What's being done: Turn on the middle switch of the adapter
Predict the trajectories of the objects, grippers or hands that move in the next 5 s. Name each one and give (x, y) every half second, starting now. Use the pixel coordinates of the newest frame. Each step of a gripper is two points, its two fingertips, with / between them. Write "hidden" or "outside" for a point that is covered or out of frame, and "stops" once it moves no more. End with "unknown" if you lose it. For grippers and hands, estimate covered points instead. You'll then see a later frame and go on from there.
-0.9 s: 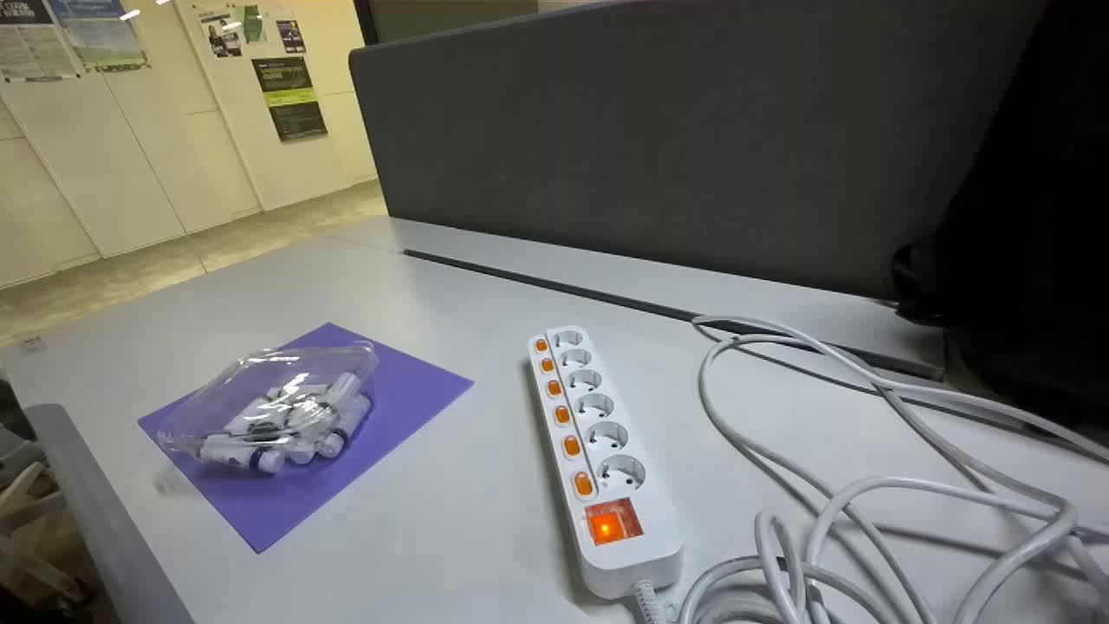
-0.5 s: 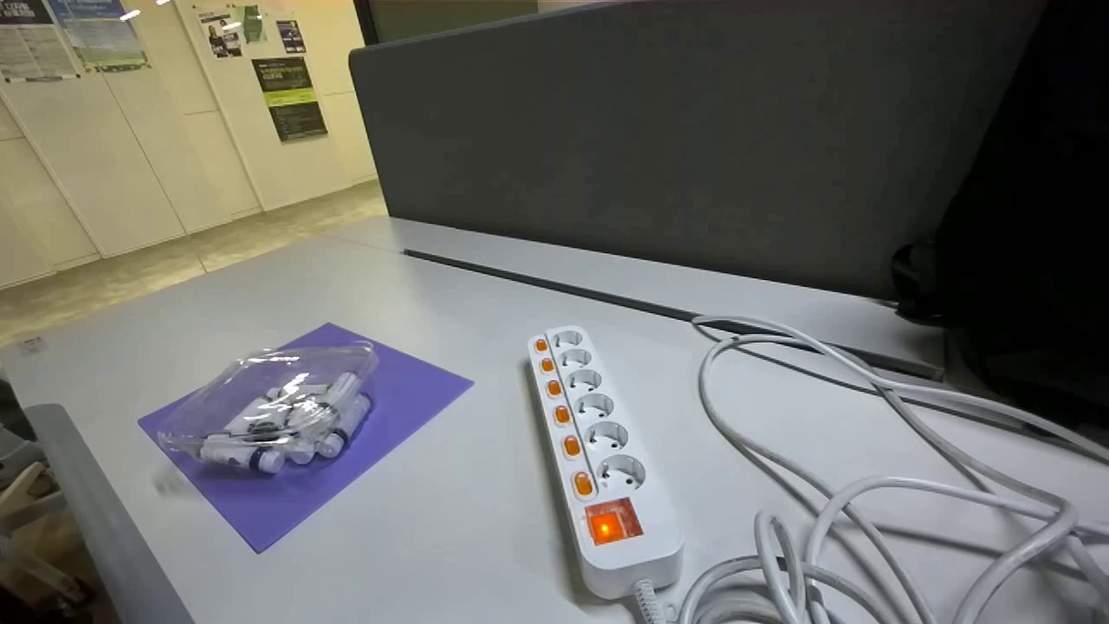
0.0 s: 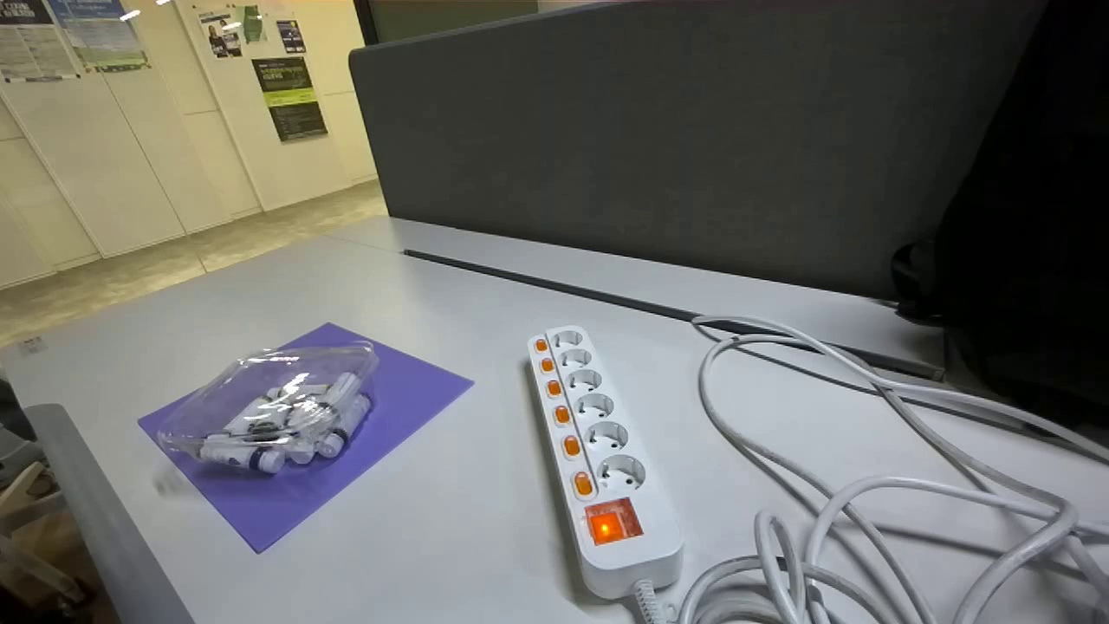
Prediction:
gripper: outside outside (488, 352)/(327, 315) (563, 472)/(458, 418) (650, 568)/(549, 489) (651, 564)/(549, 487) (647, 487)/(569, 433) (612, 454)/(587, 428) (591, 406)/(591, 405) (583, 408)/(583, 408) (570, 390)/(569, 389)

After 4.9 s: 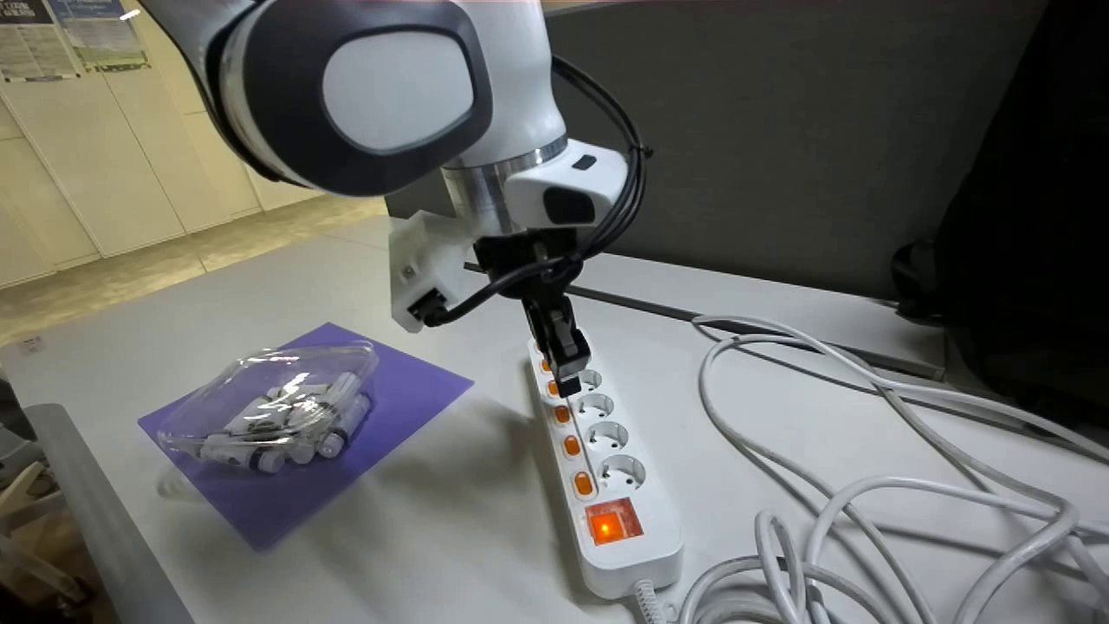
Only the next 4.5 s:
white power strip with orange switches: (600, 456) (600, 456) (598, 453) (594, 448) (593, 446) (593, 447) (593, 447) (593, 447) (586, 449) (576, 465)
gripper: (571, 393)/(571, 392) (568, 403)/(568, 402) (571, 418)/(571, 417) (561, 407)/(561, 407) (563, 411)/(563, 410) (563, 410)/(563, 410) (563, 409)/(562, 408) (560, 406)/(560, 406) (552, 407)/(551, 407) (537, 418)/(536, 419)

